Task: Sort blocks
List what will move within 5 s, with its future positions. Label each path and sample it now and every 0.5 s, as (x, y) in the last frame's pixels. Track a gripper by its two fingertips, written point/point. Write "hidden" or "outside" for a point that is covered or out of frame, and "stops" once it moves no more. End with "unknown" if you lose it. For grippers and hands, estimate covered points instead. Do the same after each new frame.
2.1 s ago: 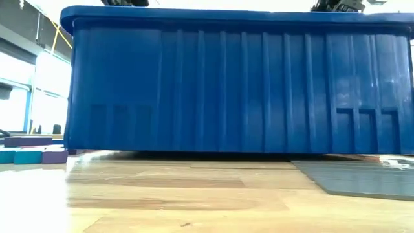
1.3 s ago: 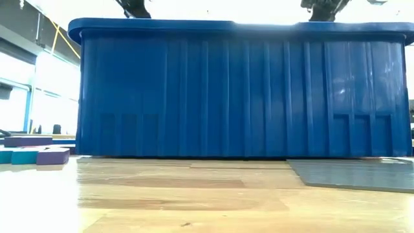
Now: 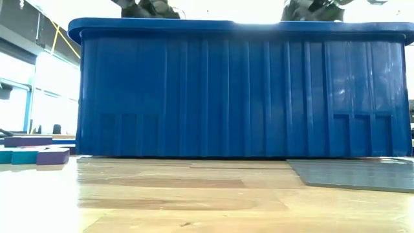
left gripper: (146, 72)/(165, 72) (154, 78)/(172, 78) (156, 68)/(175, 68) (156, 65)/(176, 65) (158, 72)/(178, 72) (158, 53)/(178, 53) (182, 34)/(202, 30) (174, 23)/(188, 20) (166, 13)/(174, 10) (202, 6)/(203, 3) (289, 25)/(284, 21)
right gripper: (312, 68)/(294, 68) (307, 84)/(289, 84) (304, 72)/(286, 72) (300, 68)/(282, 68) (296, 74)/(278, 74) (299, 53)/(281, 53) (292, 11)/(285, 10) outside outside outside outside

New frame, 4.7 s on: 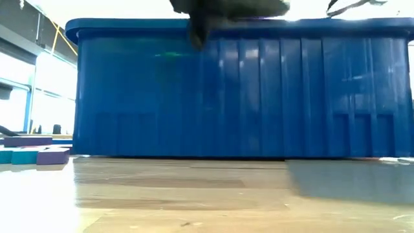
blue plastic bin: (242, 87) (246, 87) (247, 85) (246, 83) (245, 81) (250, 88) stops
gray slotted divider: (364, 181) (375, 179) (382, 178) stops
left gripper: (289, 8)/(283, 4) (290, 36)/(284, 32) (289, 55)/(284, 51) (287, 58)/(282, 54) (285, 60)/(281, 55) (305, 14)/(300, 11) outside outside outside outside (413, 55)/(413, 42)

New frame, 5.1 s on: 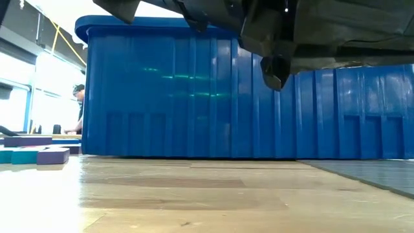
gray slotted divider: (382, 175) (373, 175) (348, 116) (298, 71) (215, 55) (191, 55) (167, 55) (145, 47) (127, 28) (113, 14) (100, 13)

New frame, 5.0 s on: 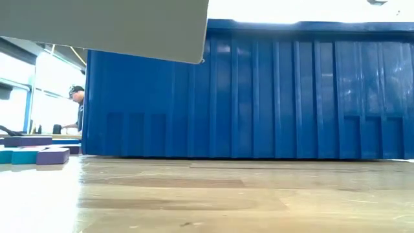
gray slotted divider: (100, 13) (116, 1) (113, 1) hidden (325, 36) (317, 38) (304, 41) (274, 50) (245, 60) (226, 68) (210, 75)

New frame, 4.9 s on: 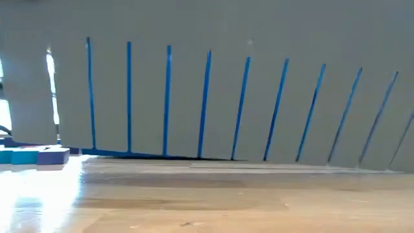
blue plastic bin: (253, 89) (253, 89) (253, 89) (253, 89) (253, 89) (253, 89) (253, 89) (257, 89) (252, 86) (236, 82) (233, 88)
gray slotted divider: (210, 74) (211, 76) (212, 77) (212, 79) (221, 73) (265, 43) hidden hidden hidden hidden hidden
left gripper: outside outside (47, 1)/(50, 0) (46, 3)/(50, 0) outside outside (132, 15)/(136, 12) (160, 34)/(157, 27) (176, 46)/(169, 37) (170, 41)/(165, 35) (192, 44)/(187, 39)

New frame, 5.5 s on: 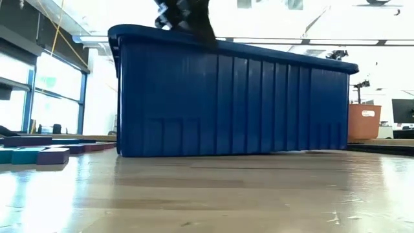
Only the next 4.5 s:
blue plastic bin: (229, 95) (229, 95) (231, 95) (238, 93) (243, 88) (245, 87) (245, 87) (246, 86) stops
gray slotted divider: hidden hidden hidden hidden (285, 1) (294, 6) (302, 13) (304, 19) (307, 24) (315, 27)
left gripper: (214, 47)/(208, 44) (163, 28)/(159, 25) (125, 16)/(124, 12) (146, 24)/(151, 20) outside outside outside (180, 43)/(185, 36) (177, 63)/(184, 55) (152, 74)/(160, 66)

